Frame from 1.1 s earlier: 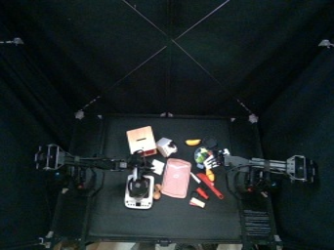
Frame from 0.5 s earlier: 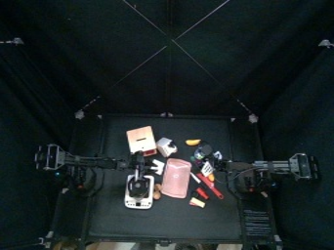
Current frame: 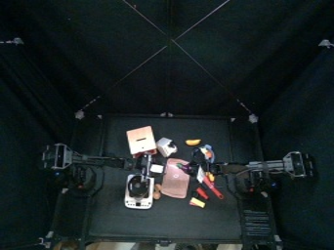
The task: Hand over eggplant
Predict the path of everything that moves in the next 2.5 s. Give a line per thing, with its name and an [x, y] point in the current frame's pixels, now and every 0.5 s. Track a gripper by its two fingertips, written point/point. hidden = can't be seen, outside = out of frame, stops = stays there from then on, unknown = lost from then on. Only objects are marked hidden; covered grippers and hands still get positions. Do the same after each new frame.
purple toy eggplant: [184, 168] [181, 169] [179, 170] stops
robot's left gripper: [165, 164]/[164, 176] [173, 161]/[173, 174] [175, 163]/[174, 175] stops
robot's right gripper: [184, 174]/[187, 166] [179, 176]/[181, 168] stops

